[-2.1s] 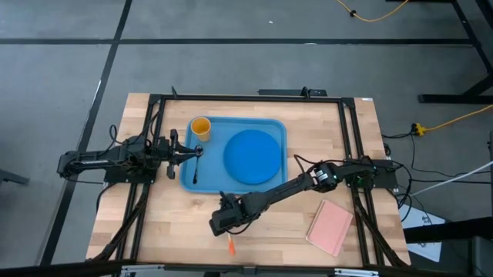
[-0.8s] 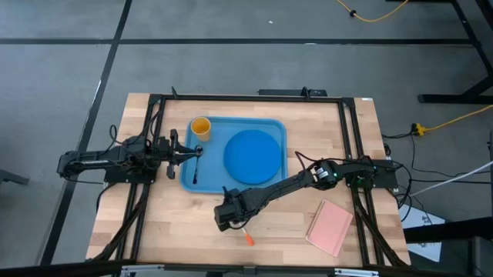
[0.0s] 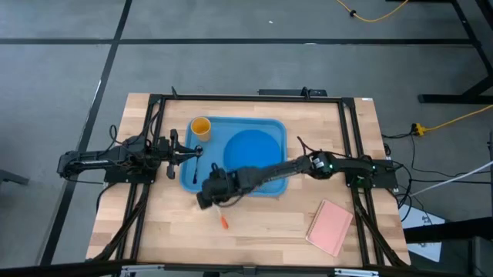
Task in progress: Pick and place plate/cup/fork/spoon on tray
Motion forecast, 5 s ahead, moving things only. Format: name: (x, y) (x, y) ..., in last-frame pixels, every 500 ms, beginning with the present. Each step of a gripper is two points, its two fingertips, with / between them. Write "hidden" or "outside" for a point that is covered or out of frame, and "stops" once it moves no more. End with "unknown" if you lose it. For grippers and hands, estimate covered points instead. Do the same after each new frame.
fork with orange handle: (218, 206) (212, 172) (213, 165) stops
robot's right gripper: (213, 198)/(214, 198) (210, 166)/(211, 166) (213, 159)/(213, 159) (214, 158)/(215, 158) (214, 157)/(216, 157) (210, 171)/(212, 171) (234, 217)/(234, 214) (260, 221)/(260, 219) (257, 198)/(256, 195) (263, 159)/(263, 156) (255, 163)/(254, 160)

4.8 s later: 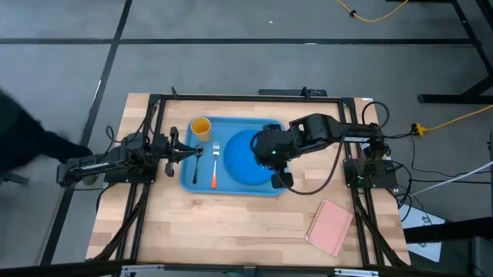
robot's left gripper: (196, 150)/(196, 153) (196, 145)/(196, 147) (195, 139)/(195, 141) (195, 138)/(195, 140) (195, 138)/(195, 140) (195, 137)/(195, 139) (195, 137)/(195, 139) (194, 135)/(195, 138) (194, 136)/(195, 138) (194, 136)/(195, 138) (196, 140)/(197, 142)
robot's right gripper: (264, 164)/(264, 161) (267, 142)/(267, 140) (291, 137)/(290, 134) (296, 142)/(295, 140) (296, 144)/(296, 142) (297, 139)/(296, 136) (301, 141)/(300, 139) (310, 132)/(310, 130) (311, 136)/(311, 134) (304, 141)/(304, 140) (304, 149)/(305, 147)

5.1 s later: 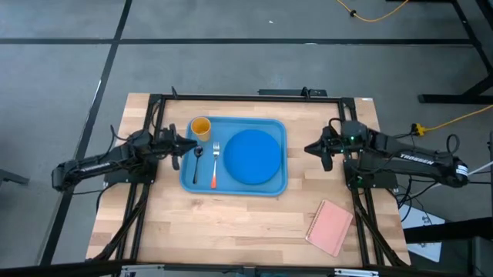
robot's left gripper: (197, 142)/(198, 144) (198, 151)/(198, 153) stops
robot's right gripper: (304, 150)/(305, 148) (307, 151)/(307, 149) (307, 151)/(307, 149) (307, 151)/(307, 149) (307, 151)/(307, 149) (307, 152)/(308, 150) (307, 151)/(308, 150) (307, 148)/(307, 147) (305, 153)/(305, 151) (305, 153)/(305, 151) (310, 164)/(310, 162)

